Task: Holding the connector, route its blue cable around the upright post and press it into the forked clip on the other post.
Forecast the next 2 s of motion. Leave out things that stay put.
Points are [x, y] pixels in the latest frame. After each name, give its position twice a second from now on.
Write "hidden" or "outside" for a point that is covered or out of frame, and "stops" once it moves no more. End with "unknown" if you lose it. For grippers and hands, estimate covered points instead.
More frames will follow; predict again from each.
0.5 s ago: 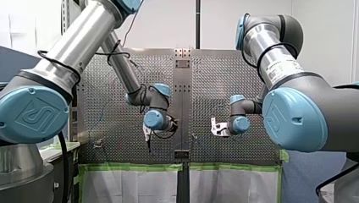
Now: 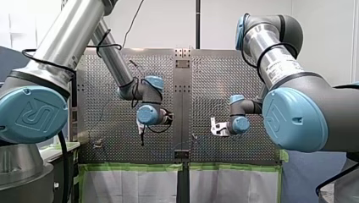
thin blue cable: [183, 149] [179, 146] [178, 146] stops
robot's left gripper: [169, 118] [167, 112] [164, 104] [156, 108] [150, 119]

